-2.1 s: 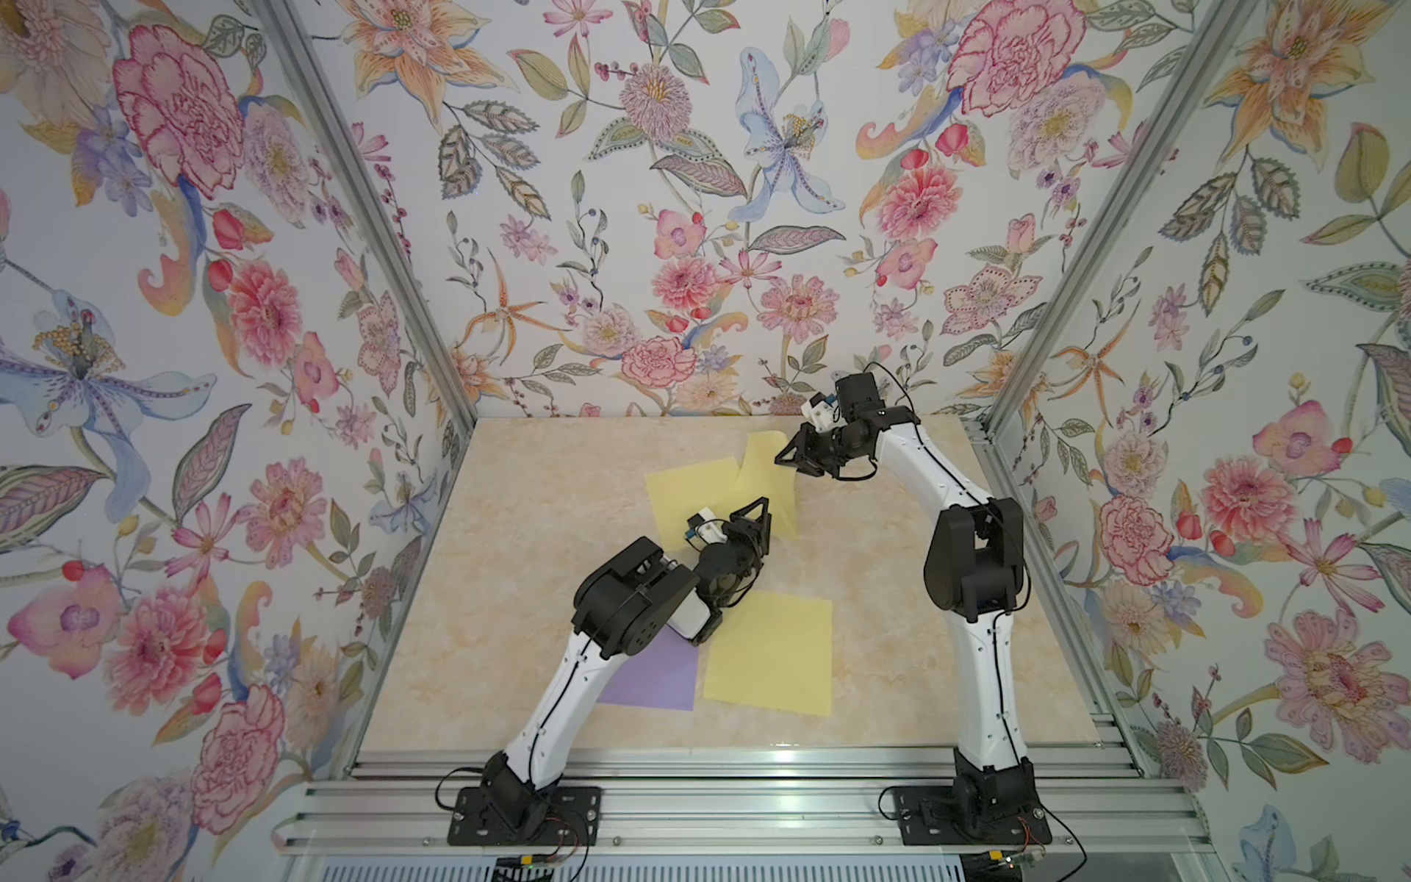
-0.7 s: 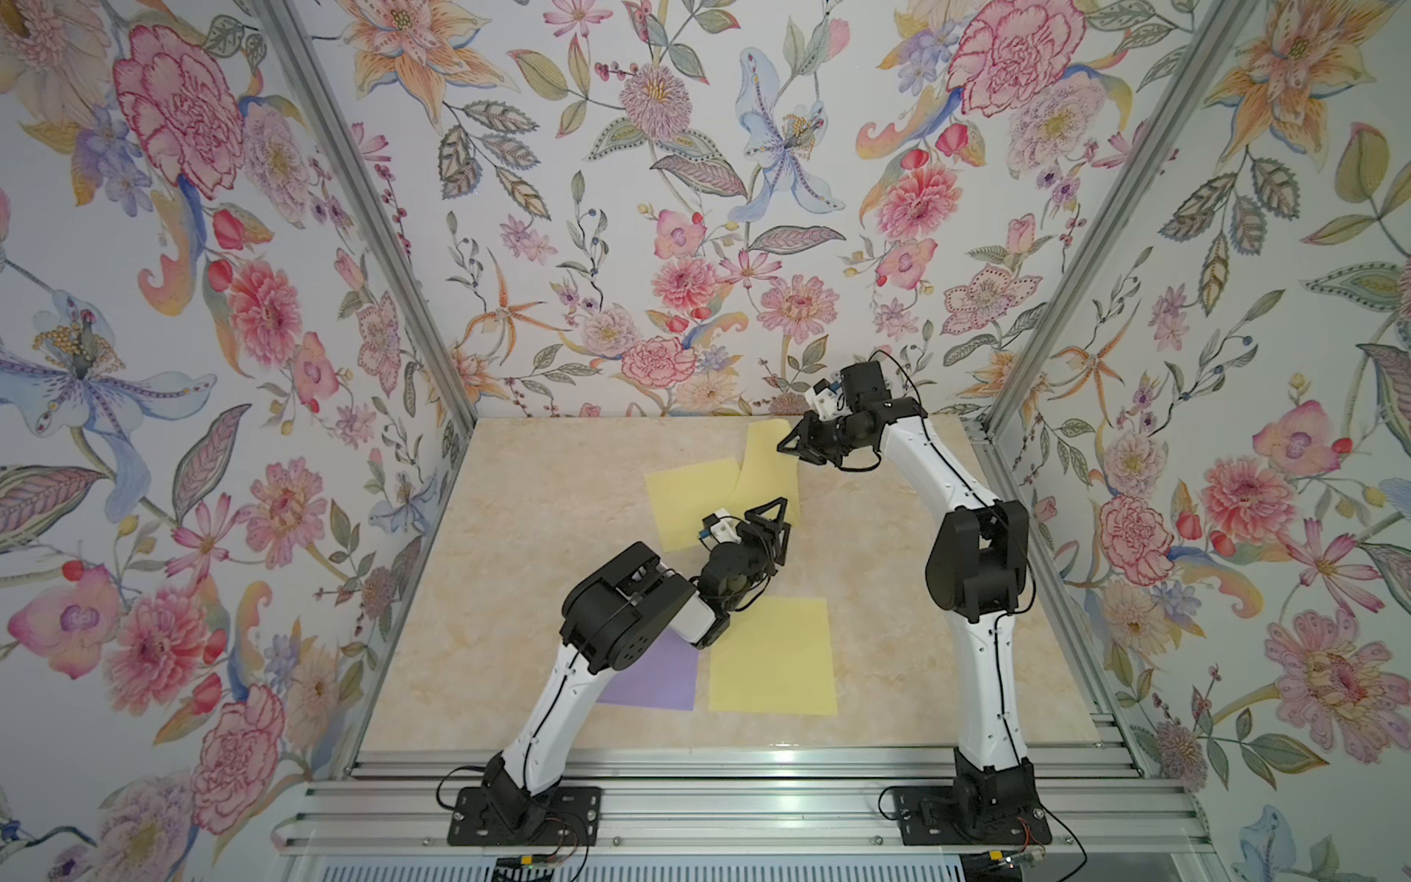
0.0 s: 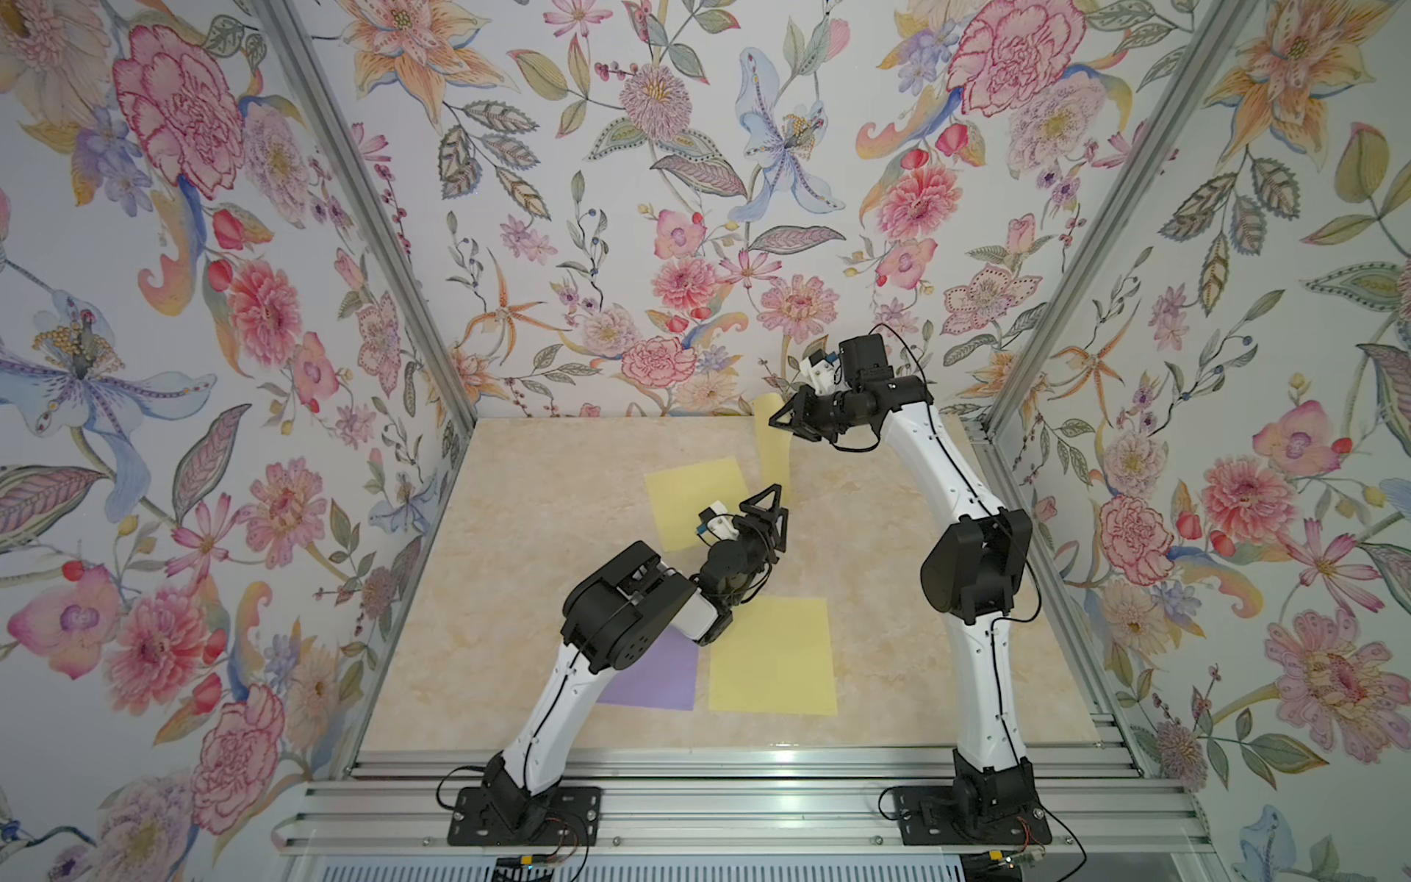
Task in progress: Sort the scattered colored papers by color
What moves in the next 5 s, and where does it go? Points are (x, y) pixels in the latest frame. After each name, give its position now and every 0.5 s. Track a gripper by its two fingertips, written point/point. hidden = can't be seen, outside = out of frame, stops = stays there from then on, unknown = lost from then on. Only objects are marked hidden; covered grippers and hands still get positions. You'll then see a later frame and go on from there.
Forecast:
yellow paper sheet: (774, 456) (769, 452) (769, 435) (769, 418) (790, 451) (786, 568) (782, 607) (777, 627) (773, 647) stops
robot's left gripper: (785, 509)/(779, 487) (787, 490)/(775, 469) (772, 486)/(771, 486) (776, 457)/(776, 457) (787, 483)/(787, 482) (768, 575)/(768, 575) (764, 614)/(764, 614) (753, 641)/(753, 641) (749, 656)/(749, 656) stops
robot's right gripper: (770, 421)/(776, 425) (765, 426)/(772, 430) (768, 424)/(775, 428) (779, 413)/(818, 427) (856, 423)/(906, 431) (829, 529)/(874, 539) (802, 568)/(846, 575) (796, 599)/(840, 606) (782, 605)/(826, 611) (774, 612)/(817, 618) (770, 614)/(814, 619)

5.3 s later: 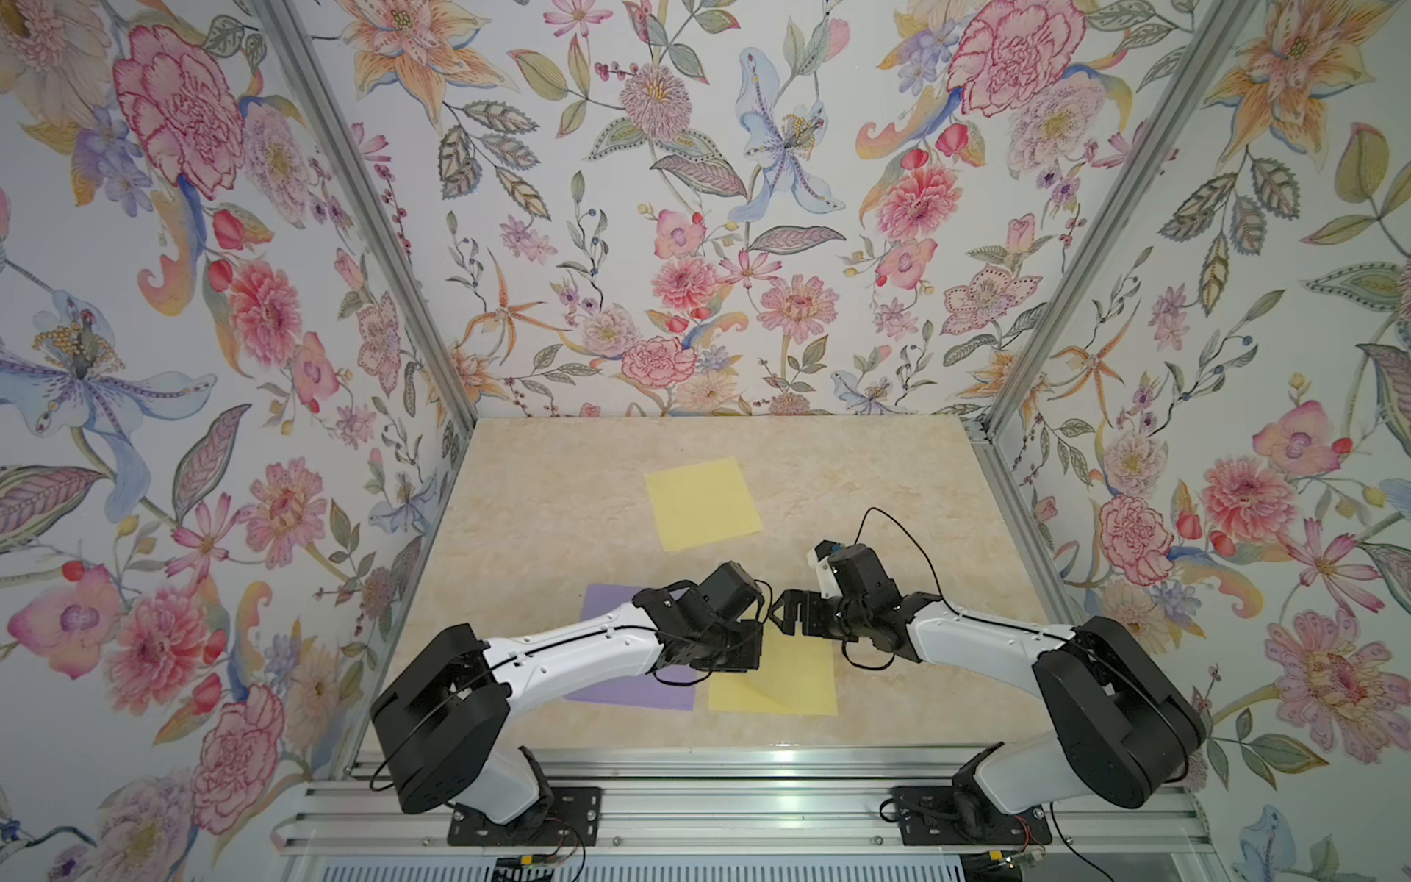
robot's left gripper: (755, 658)/(755, 658) (745, 661)/(763, 661) (672, 616)/(728, 617) (636, 527)/(673, 520) (650, 521)/(682, 512) (655, 531)/(686, 518) (656, 535)/(686, 522) (663, 527)/(694, 512) (680, 511)/(706, 493) (677, 487)/(698, 471) (677, 495)/(688, 488)
robot's right gripper: (769, 613)/(813, 619) (770, 614)/(814, 620) (772, 614)/(817, 620) (711, 482)/(750, 485) (703, 502)/(739, 507) (712, 498)/(747, 504) stops

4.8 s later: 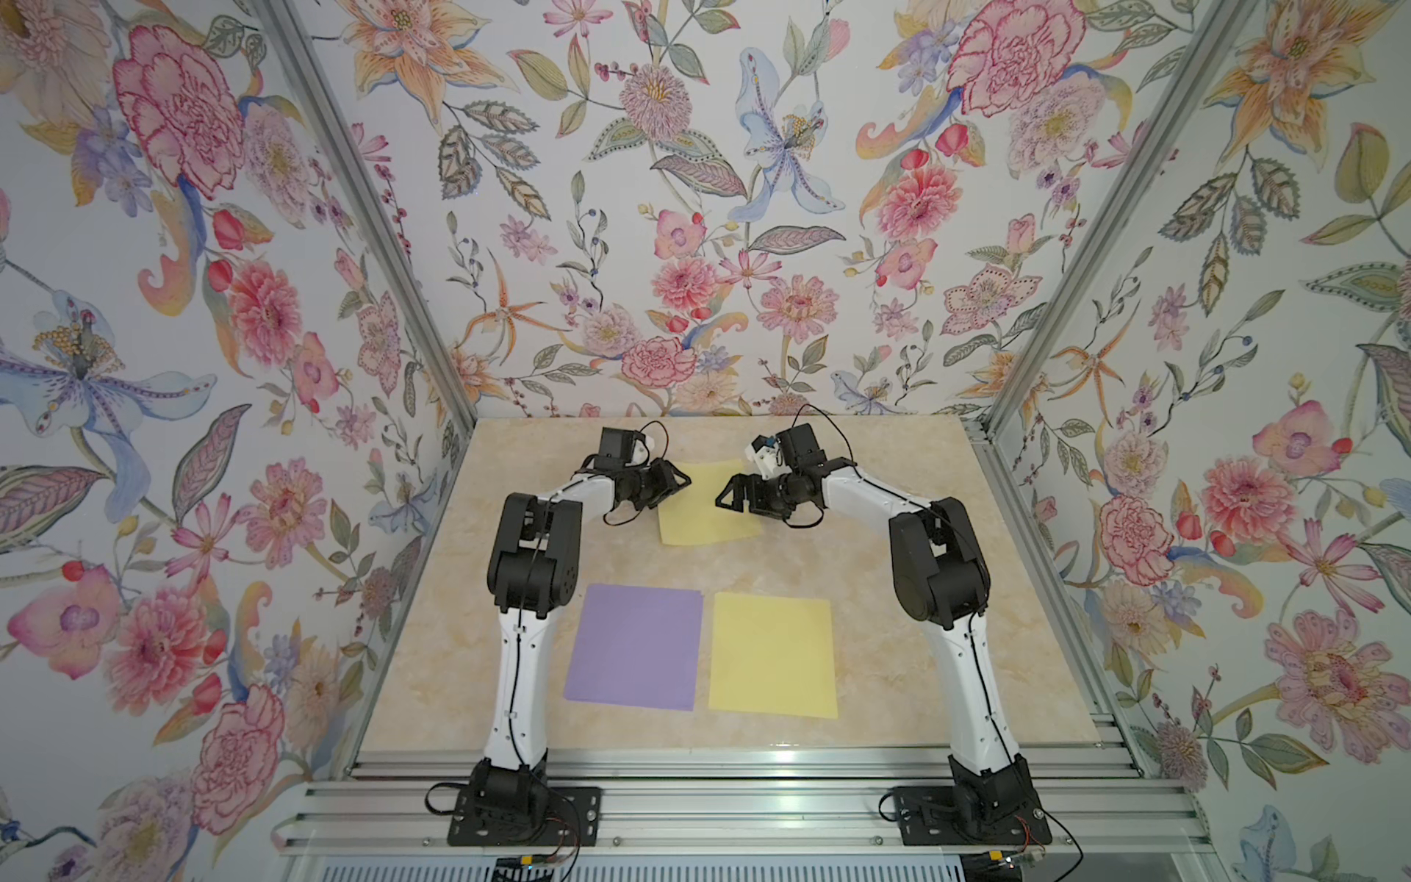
yellow paper sheet: (708, 503) (708, 503) (710, 495) (739, 490) (795, 523) (811, 563) (828, 605) (834, 645) (823, 668) (799, 657) (781, 655)
robot's left gripper: (677, 490)/(689, 480) (674, 503)/(678, 501) (674, 506)/(674, 506) (743, 452)/(743, 452) (797, 558)/(798, 558) (831, 614)/(831, 614) (836, 594)/(837, 594) (826, 638)/(826, 638) (797, 653)/(798, 653) (775, 642)/(775, 642) (758, 638)/(759, 638)
robot's right gripper: (716, 503)/(749, 510) (716, 503)/(749, 510) (716, 506)/(750, 511) (827, 444)/(878, 444) (893, 550)/(947, 561) (872, 559)/(919, 571) (862, 566)/(909, 577) (854, 568)/(900, 578) (824, 608)/(867, 617) (811, 611)/(854, 619) (795, 619)/(839, 625)

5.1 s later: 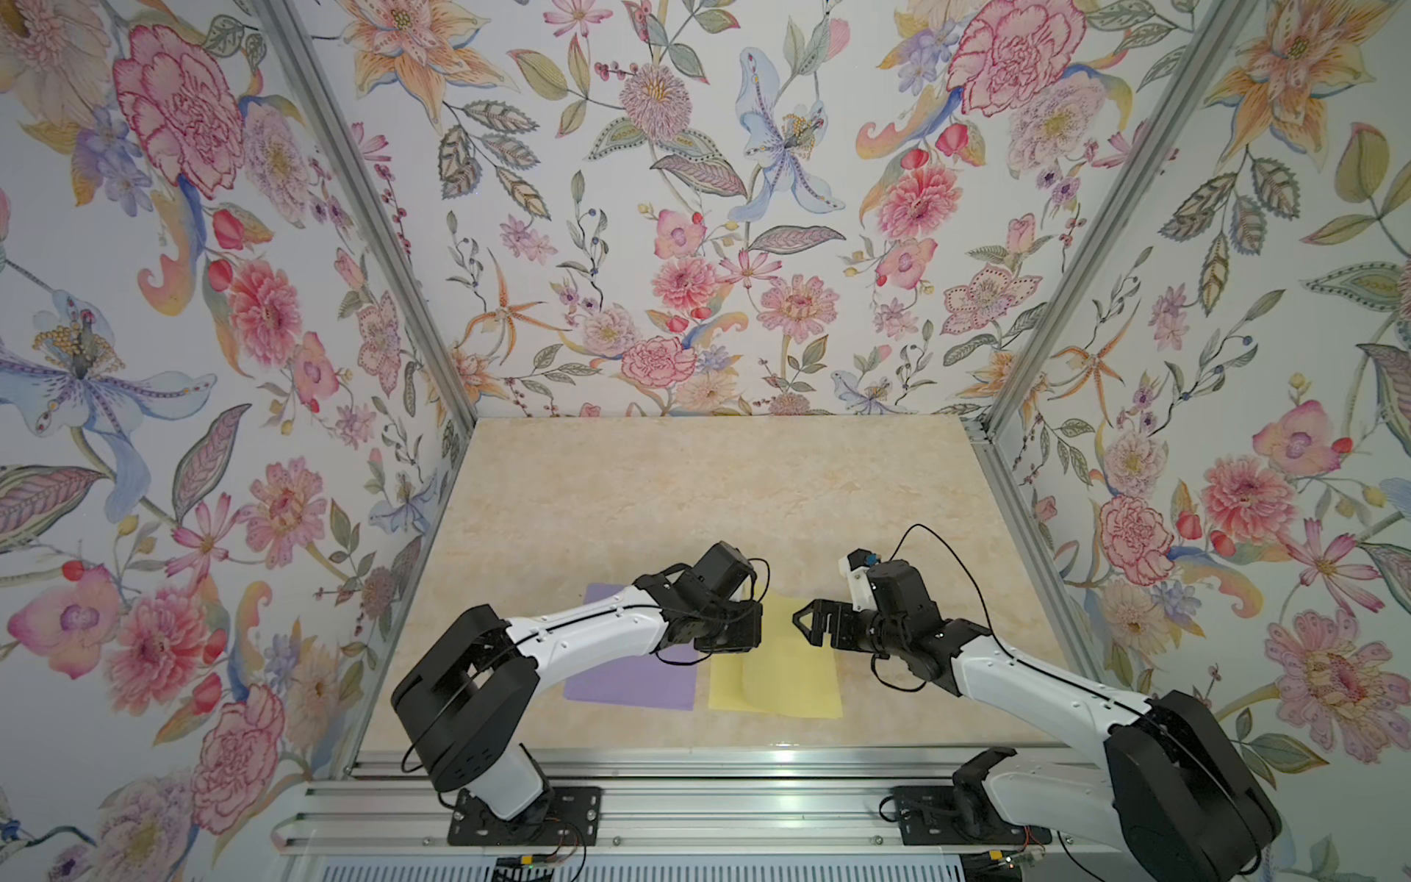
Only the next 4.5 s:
robot's left gripper: (758, 639)/(759, 639) (758, 641)/(758, 641) (756, 642)/(756, 641) (758, 638)/(758, 638) (760, 633)/(761, 633) (750, 634)/(769, 633) (647, 557)/(701, 564) (512, 525)/(568, 524) (521, 559)/(575, 562) (528, 544)/(582, 549)
robot's right gripper: (794, 619)/(838, 625) (777, 611)/(820, 616) (771, 610)/(814, 615) (770, 610)/(814, 615) (770, 610)/(813, 614) (768, 608)/(812, 613) (768, 608)/(812, 613) (780, 545)/(824, 553) (884, 546)/(933, 550) (892, 544)/(944, 543)

